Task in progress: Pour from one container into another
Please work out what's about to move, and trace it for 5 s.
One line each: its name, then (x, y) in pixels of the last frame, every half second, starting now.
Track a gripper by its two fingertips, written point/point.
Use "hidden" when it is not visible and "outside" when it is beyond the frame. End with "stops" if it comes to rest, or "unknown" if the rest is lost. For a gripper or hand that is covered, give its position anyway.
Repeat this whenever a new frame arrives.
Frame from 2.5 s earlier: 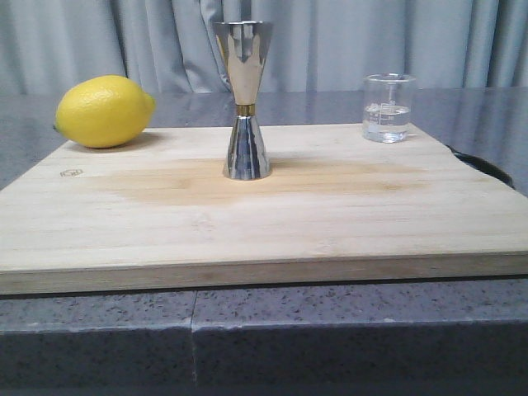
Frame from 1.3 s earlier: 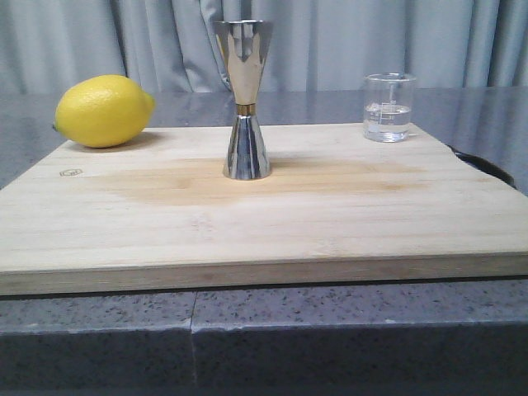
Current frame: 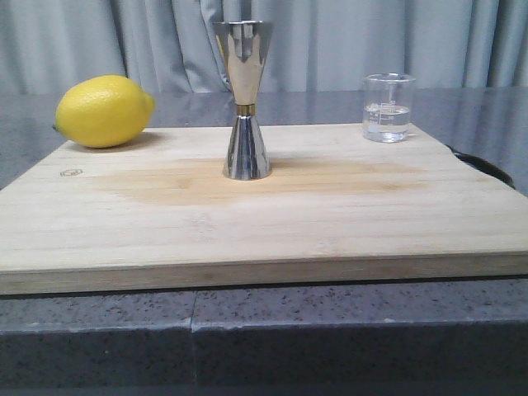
steel double-cone jigger: (245, 100) (245, 100) (245, 100) (245, 100) (245, 100) (245, 100) (245, 100) (245, 100) (246, 97) (248, 93) (256, 72)
robot's left gripper: outside outside outside outside outside (97, 72)/(114, 68) (213, 120)/(235, 127) (273, 106)/(297, 114) (283, 103)/(292, 106) (290, 93)/(297, 95) (299, 68)/(306, 69)

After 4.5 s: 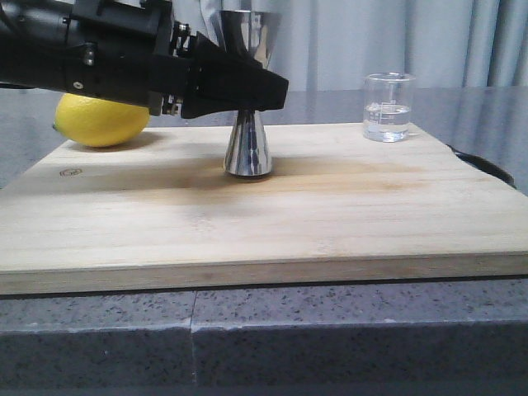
steel double-cone jigger: (248, 93) (256, 72) stops
small clear glass beaker: (388, 108) (388, 108) (388, 108) (388, 108) (388, 108) (388, 108) (389, 98) (393, 76) hidden hidden hidden
robot's left gripper: (290, 93)/(297, 95) (299, 68)/(306, 69) stops
robot's right gripper: outside outside outside (411, 34)/(477, 24) (384, 104)/(449, 96) (356, 117)/(410, 107) (359, 122)/(392, 115) (382, 78)/(416, 68) outside outside outside

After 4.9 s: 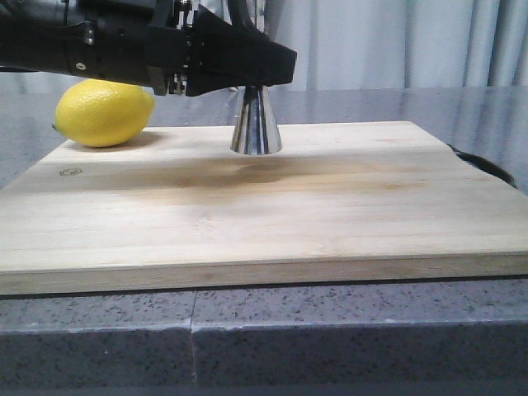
robot's right gripper: outside outside outside outside outside outside outside outside outside (413, 9)/(451, 3) (393, 90)/(429, 89)

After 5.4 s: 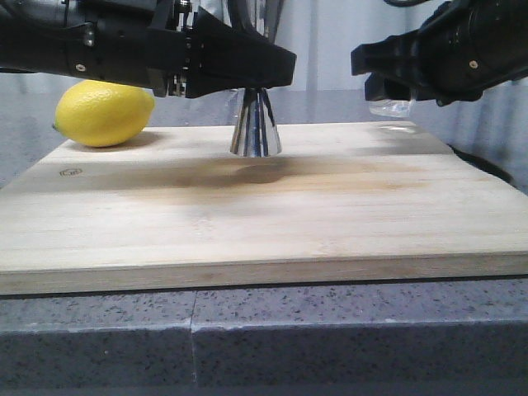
steel double-cone jigger: (256, 74) (256, 74) (256, 74) (256, 74) (256, 74) (251, 83) (247, 93) (243, 100) stops
small clear glass beaker: (393, 83) (396, 97) (398, 107) stops
robot's left gripper: (299, 69)/(306, 70) (299, 69)/(306, 70) (299, 69)/(306, 70) (299, 69)/(306, 70) (299, 69)/(306, 70) (299, 69)/(306, 70) (292, 89)/(298, 92) (284, 102)/(290, 105) (278, 98)/(292, 104) (183, 56)/(198, 63) outside
robot's right gripper: (375, 95)/(410, 92) (378, 117)/(413, 111) (377, 127)/(441, 118) (465, 90)/outside outside outside outside outside outside outside outside

